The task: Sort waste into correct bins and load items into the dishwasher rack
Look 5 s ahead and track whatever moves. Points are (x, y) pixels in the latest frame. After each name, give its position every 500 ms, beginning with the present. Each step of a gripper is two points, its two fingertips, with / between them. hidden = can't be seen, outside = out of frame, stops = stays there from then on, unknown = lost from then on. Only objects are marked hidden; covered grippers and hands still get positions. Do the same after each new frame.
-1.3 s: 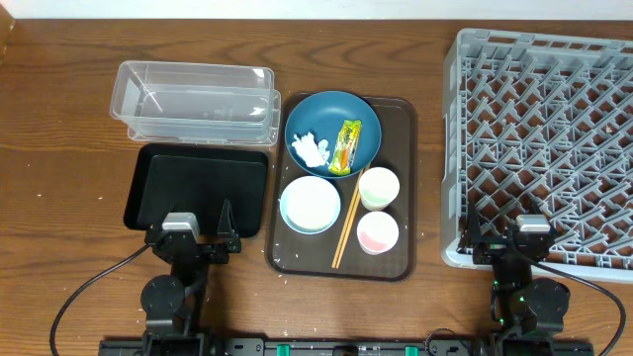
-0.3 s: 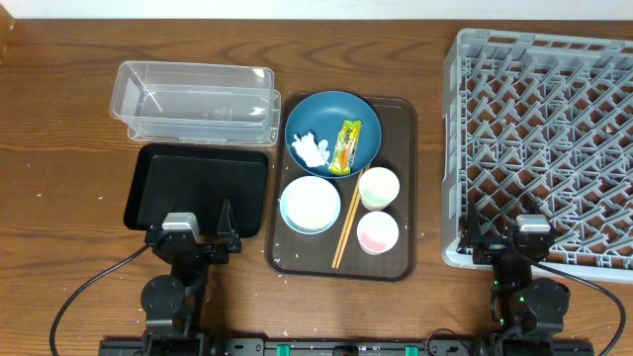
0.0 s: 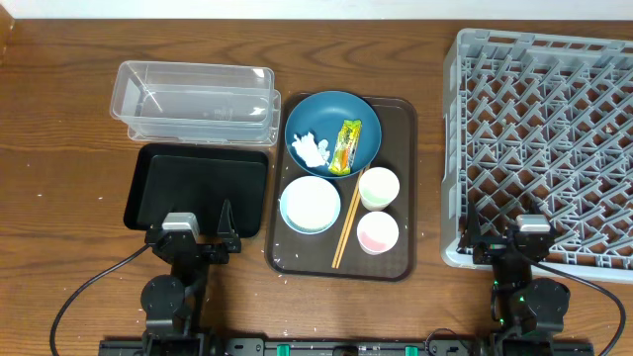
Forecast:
robot's left gripper: (177, 203)/(227, 202) (177, 203)/(227, 202) (177, 203)/(227, 202) (182, 210)/(228, 204) (181, 212)/(228, 199) (191, 160)/(237, 150) (269, 122)/(311, 124) (295, 142)/(331, 147) (307, 149)/(324, 152) (303, 119)/(304, 119) (218, 85)/(237, 82)
robot's right gripper: (472, 201)/(528, 202) (472, 201)/(528, 202) (472, 201)/(528, 202) (475, 198)/(529, 202) (492, 164)/(551, 172) (481, 152)/(537, 157) stops

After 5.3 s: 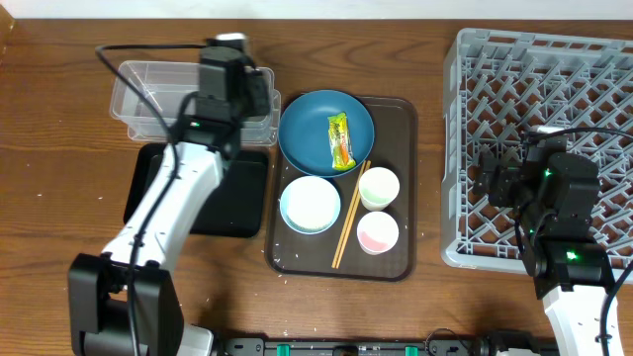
yellow snack wrapper: (341, 141) hidden hidden hidden hidden hidden hidden (240, 104) stops
light blue bowl: (310, 205) (310, 205) (310, 205) (310, 205) (310, 205) (310, 205) (310, 205) (310, 205) (308, 204) (307, 203) (292, 198)
white rice: (311, 204) (311, 204) (311, 204) (311, 204) (311, 204) (311, 204) (311, 204) (311, 204) (309, 203) (308, 202) (293, 197)
robot's left gripper: (248, 80)/(271, 79) (324, 127)/(347, 132) (340, 142)/(346, 143) (326, 110)/(327, 110) (224, 76)/(225, 76) (209, 88)/(231, 84) (234, 112)/(260, 110) (294, 178)/(319, 183) (326, 202)/(349, 211) (333, 211)/(334, 211) (324, 205)/(325, 205)

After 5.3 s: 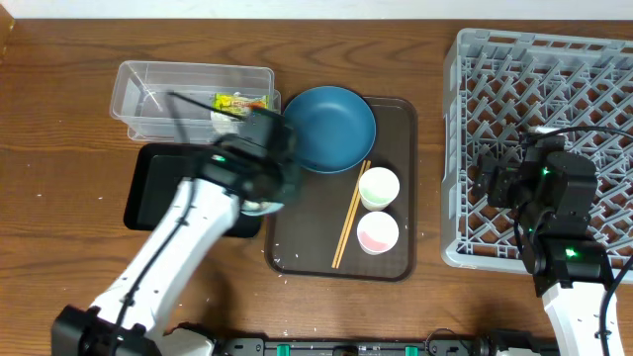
light blue bowl: (257, 186) (234, 176) (224, 171) (216, 167) (214, 166) (258, 173) (299, 199) (308, 204) stops
white rice: (257, 186) (226, 184) (214, 195) (206, 200) stops
pale green cup: (379, 188) (379, 188) (379, 188) (379, 188) (379, 188) (379, 188) (379, 188) (379, 188) (379, 188) (374, 162) (367, 129)
robot's left gripper: (287, 184)/(288, 184) (243, 166)/(243, 165) (211, 152)/(211, 151) (210, 154)/(210, 154) (203, 150)/(203, 149) (267, 167)/(268, 167) (330, 206)/(330, 207) (320, 192)/(344, 200) (342, 171)/(366, 180) (361, 179)/(362, 179) (324, 121)/(325, 120)
robot's right gripper: (479, 155)/(534, 160) (479, 155)/(534, 160) (479, 155)/(534, 160) (479, 155)/(534, 160) (479, 155)/(534, 161) (479, 155)/(534, 161) (479, 155)/(534, 161) (479, 155)/(534, 161) (479, 155)/(534, 161) (479, 156)/(533, 162) (463, 144)/(513, 146)

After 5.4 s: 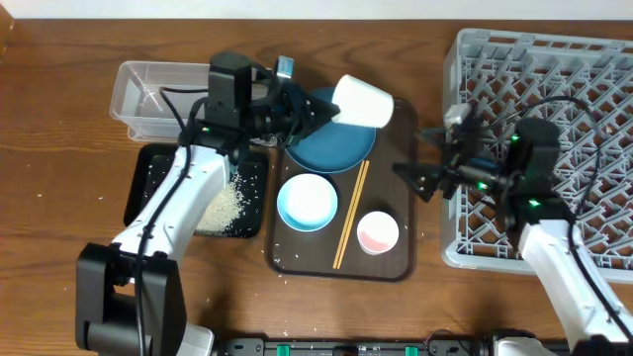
pale green cup: (362, 103) (373, 111) (392, 128) (417, 126) (443, 125) (540, 135) (631, 146) hidden (631, 191) (631, 192) hidden
robot's left gripper: (338, 110)/(339, 109) (348, 118)/(348, 118) (366, 133)/(367, 132) (363, 135)/(366, 130) (318, 149)/(326, 147) (270, 142)/(281, 140) (268, 141)/(279, 140) (268, 141)/(280, 140) (270, 154)/(287, 152) (328, 193)/(348, 198) (365, 235)/(367, 236)
robot's right gripper: (390, 162)/(413, 133) (378, 153)/(401, 115) (379, 149)/(397, 107) (381, 149)/(393, 124) (425, 141)/(447, 133) (558, 121)/(590, 133) outside outside outside (559, 111)/(598, 131) (525, 107)/(567, 121)

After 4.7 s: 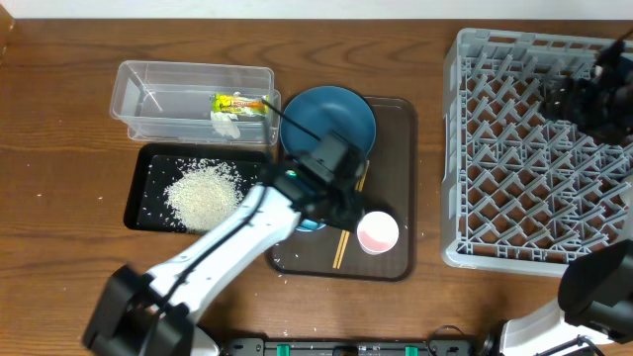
pale pink cup: (377, 232) (375, 234) (318, 106) (344, 111) (345, 112) (343, 108) (342, 108) (353, 103) (507, 94) (601, 138) (608, 157)
robot's left gripper: (345, 212)/(364, 218) (357, 225)/(358, 225) (298, 105)/(299, 105) (325, 118)/(326, 118) (326, 120)/(327, 119) (326, 118)/(326, 118) (325, 118)/(325, 117) (311, 134)/(319, 127) (259, 137)/(277, 134) (250, 138)/(269, 135) (250, 140)/(268, 136)
robot's right gripper: (536, 108)/(577, 124) (526, 108)/(568, 121) (465, 112)/(496, 109) (364, 141)/(376, 116) (348, 134)/(350, 111) (347, 128)/(348, 105) (346, 123)/(347, 99) (358, 117)/(368, 100) (516, 105)/(546, 108) (603, 143)/outside (601, 154)/(631, 169)

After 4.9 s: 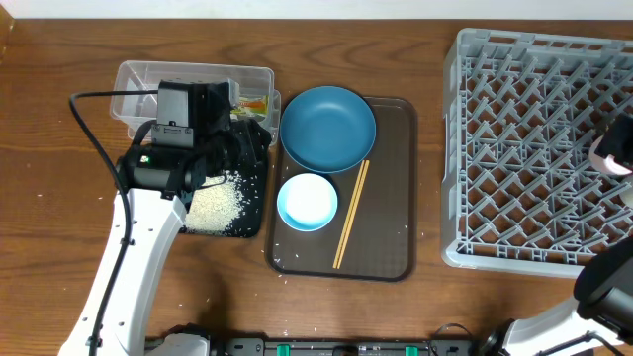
dark blue plate: (328, 130) (328, 130) (328, 130) (328, 130) (328, 133) (370, 92) (497, 25) hidden hidden hidden hidden
light blue bowl: (307, 203) (307, 203) (307, 203) (307, 203) (306, 208) (304, 220) (304, 225) stops
pale pink cup: (611, 156) (597, 162) (590, 162) (589, 161) (589, 161) (589, 161) hidden hidden (589, 161) stops
robot's left gripper: (250, 140)/(268, 136) (250, 140)/(269, 136) (249, 145)/(267, 142) (244, 162)/(263, 157) stops
robot's right gripper: (606, 152)/outside (586, 152)/outside (571, 132)/(617, 158) (427, 85)/(470, 84) (366, 134)/(382, 132) (395, 103)/(395, 103) (606, 16)/(606, 16) outside outside outside outside

